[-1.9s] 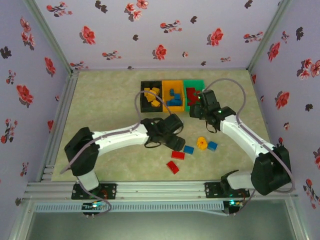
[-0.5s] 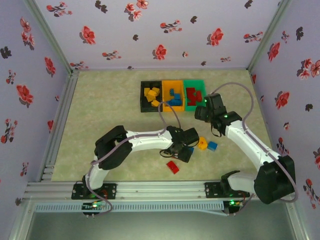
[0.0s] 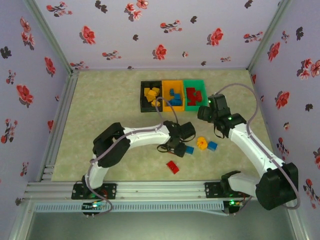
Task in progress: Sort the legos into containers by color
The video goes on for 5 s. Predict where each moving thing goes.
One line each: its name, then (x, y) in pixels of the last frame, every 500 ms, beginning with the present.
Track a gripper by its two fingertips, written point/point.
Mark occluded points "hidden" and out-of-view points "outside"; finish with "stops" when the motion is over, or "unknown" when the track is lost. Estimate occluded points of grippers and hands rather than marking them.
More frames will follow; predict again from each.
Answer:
red rectangular lego brick: (174, 152) hidden hidden (195, 100) (195, 101) (195, 101) (195, 101) (195, 101) (195, 101) hidden hidden
round yellow lego piece: (202, 143) (202, 143) (202, 143) (202, 143) (202, 143) (202, 143) (202, 143) (202, 143) (200, 141) (193, 129) (185, 117)
robot's left gripper: (169, 148)/(180, 152) (169, 112)/(179, 116) (181, 93)/(190, 97) (186, 82)/(200, 88) (178, 82)/(192, 89) (164, 88)/(179, 95) (153, 109)/(167, 118) (152, 114)/(166, 123) (152, 114)/(165, 123) (151, 115)/(164, 124) (150, 115)/(163, 125)
robot's right gripper: (203, 111)/(216, 114) (206, 112)/(220, 115) (208, 114)/(222, 117) (211, 117)/(224, 120) (210, 119)/(223, 123) (205, 131)/(218, 133) (199, 138)/(210, 138) (197, 140)/(206, 139) (196, 141)/(205, 140) (195, 141)/(204, 141) (190, 123)/(197, 123)

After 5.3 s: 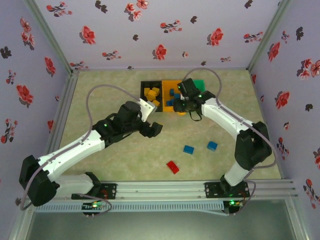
round yellow lego piece: (181, 109) (158, 101) (148, 100) stops
robot's left gripper: (148, 115)/(161, 125) (145, 117)/(158, 127) (142, 117)/(155, 127) (142, 118)/(156, 127) (158, 131)/(171, 140) (177, 140)/(192, 147) (182, 146)/(195, 152) (183, 147)/(193, 153) (183, 146)/(190, 151) (173, 128)/(180, 133) (169, 98)/(176, 102)
robot's right gripper: (177, 107)/(184, 106) (152, 91)/(159, 91) (142, 91)/(152, 90) (150, 94)/(161, 92) (181, 93)/(192, 93) (199, 106)/(211, 108) (207, 108)/(219, 111) (210, 109)/(221, 113) (210, 110)/(222, 114) (210, 110)/(222, 114) (207, 114)/(218, 118)

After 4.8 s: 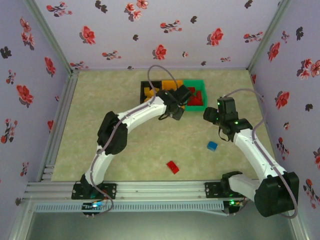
red rectangular lego brick: (173, 167) (173, 167) (173, 167) (173, 167) (173, 167) (173, 167) hidden hidden hidden hidden (193, 88)
robot's left gripper: (169, 110)/(177, 114) (167, 93)/(174, 96) (163, 82)/(176, 89) (143, 88)/(158, 95) (129, 101)/(145, 106) (128, 101)/(144, 105) (128, 101)/(144, 105) (129, 101)/(145, 106) (129, 103)/(145, 107) (128, 104)/(144, 108) (131, 105)/(147, 111)
robot's right gripper: (208, 112)/(220, 116) (206, 116)/(217, 119) (197, 120)/(208, 122) (181, 129)/(192, 128) (168, 155)/(178, 150) (166, 167)/(175, 161) (168, 168)/(176, 164) (174, 163)/(179, 161) (182, 114)/(187, 114) (193, 80)/(199, 81) (191, 76)/(202, 76)

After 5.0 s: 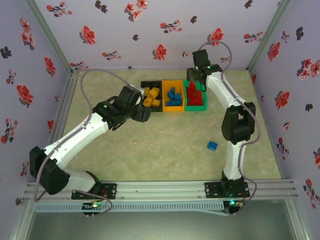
red rectangular lego brick: (193, 88) (192, 92) stops
robot's left gripper: (130, 105)/(147, 111) (158, 118)/(172, 127) (186, 128)/(199, 138) (198, 134)/(211, 143) (203, 140)/(216, 148) (207, 143)/(217, 149) (208, 142)/(215, 146) (204, 137)/(210, 142) (188, 112)/(195, 116) (173, 85)/(180, 88) (173, 80)/(184, 86)
robot's right gripper: (191, 76)/(202, 76) (198, 80)/(211, 82) (215, 105)/(226, 111) (228, 111)/(238, 119) (229, 113)/(238, 121) (229, 113)/(238, 121) (229, 113)/(238, 121) (229, 113)/(238, 120) (228, 113)/(237, 120) (226, 113)/(234, 120) (224, 113)/(233, 120)

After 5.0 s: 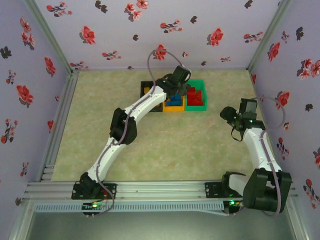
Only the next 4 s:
robot's left gripper: (173, 80)/(184, 86) (167, 77)/(181, 85) (140, 60)/(160, 68) (103, 74)/(125, 77) (78, 100)/(98, 96) (79, 114)/(97, 110) (86, 113)/(104, 111) (87, 113)/(105, 111) (85, 112)/(102, 109)
robot's right gripper: (224, 113)/(233, 120) (223, 113)/(232, 120) (220, 110)/(233, 118) (222, 97)/(238, 105) (225, 97)/(242, 105) (222, 107)/(239, 113) (220, 111)/(237, 115) (215, 111)/(231, 114) (215, 108)/(232, 111)

